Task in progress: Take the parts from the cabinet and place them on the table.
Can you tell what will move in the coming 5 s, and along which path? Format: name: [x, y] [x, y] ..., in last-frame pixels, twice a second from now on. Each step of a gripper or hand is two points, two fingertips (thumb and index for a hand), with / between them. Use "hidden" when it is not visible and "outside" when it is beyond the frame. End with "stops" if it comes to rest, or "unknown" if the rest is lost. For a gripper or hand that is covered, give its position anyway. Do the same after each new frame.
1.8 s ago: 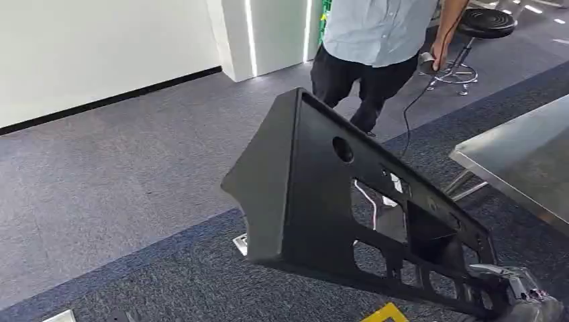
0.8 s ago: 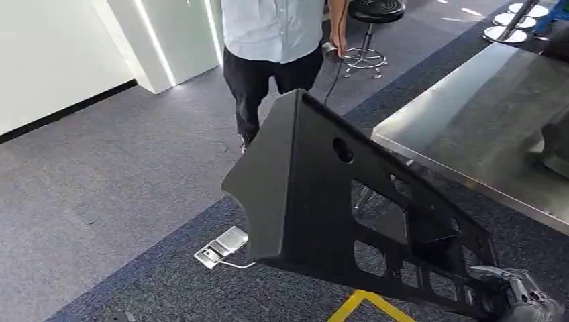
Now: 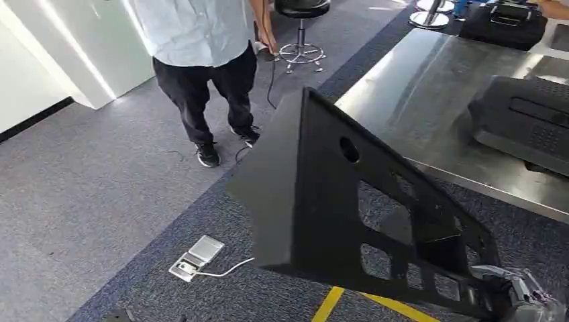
black plastic panel with cutouts: [365, 213] [351, 220] [365, 216] [357, 220] [353, 223] [350, 225] [342, 228] [334, 230] [334, 231] [339, 232] [344, 232]
right five-fingered robot hand: [480, 287]/[472, 267] [478, 290]/[470, 270] [481, 288]/[473, 268] [478, 288]/[470, 268] [477, 288]/[469, 268] [476, 286]/[468, 267] [473, 284]/[465, 266] [470, 282]/[463, 265] stops
standing person's hand: [265, 45]/[274, 55] [226, 47]/[236, 58] [164, 56]/[176, 66] [117, 63]/[129, 72] [74, 75]/[87, 84] [45, 85]/[58, 95] [34, 90]/[46, 100] [24, 94]/[35, 105] outside outside outside

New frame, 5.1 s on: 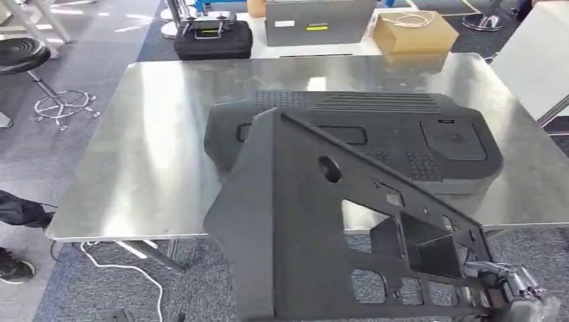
black plastic panel with cutouts: [345, 232] [332, 237] [337, 233] [347, 208] [356, 179] [365, 149] [406, 114] [418, 113] [387, 141] stops
right five-fingered robot hand: [472, 279]/[465, 263] [470, 275]/[466, 264] [474, 263]/[482, 257] [476, 236]/[483, 226] [476, 207]/[479, 189] [476, 178]/[476, 152] [492, 139]/[505, 115] [481, 141]/[503, 117] [427, 173]/[449, 143] [401, 176]/[420, 129] [399, 192]/[445, 142]
left black robot gripper: [121, 310]/[181, 315] [121, 310]/[181, 316] [121, 310]/[180, 317] [124, 306]/[177, 311] [127, 301]/[173, 305] [131, 296]/[169, 298] [136, 293]/[161, 298] [143, 288]/[164, 297] [145, 286]/[166, 296] [144, 287]/[166, 297] [141, 291]/[161, 299]

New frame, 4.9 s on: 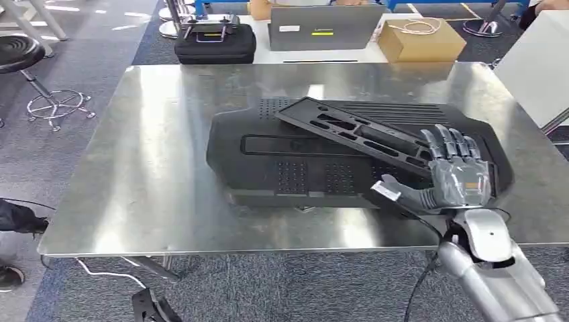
black plastic panel with cutouts: [388, 145] [388, 145] [384, 144] [380, 143] [368, 129] [375, 117] [363, 103] [345, 88] [327, 73] [290, 67] [233, 64]
right five-fingered robot hand: [383, 178]/[423, 131] [460, 251]/[530, 185] [485, 284]/[557, 232] [497, 307]/[564, 277] [505, 315]/[567, 288] [505, 316]/[567, 287] [507, 315]/[567, 284] [508, 314]/[567, 281] [510, 313]/[566, 278] [516, 313]/[567, 283] outside
left black robot gripper: [142, 290]/[163, 298] [136, 296]/[156, 305] [133, 300]/[153, 310] [130, 304]/[150, 314] [128, 306]/[148, 318] [128, 306]/[148, 318] [128, 307]/[147, 318] stops

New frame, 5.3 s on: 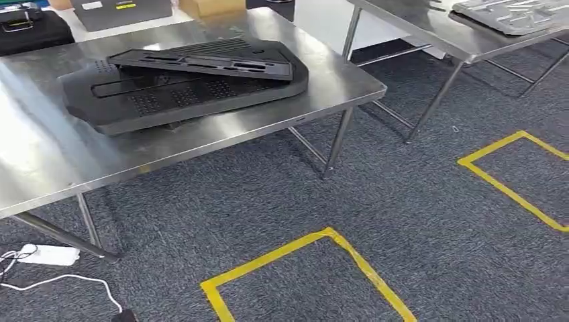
black plastic panel with cutouts: [203, 64] [140, 73] [82, 82] [42, 93] [12, 104] hidden hidden hidden hidden hidden hidden

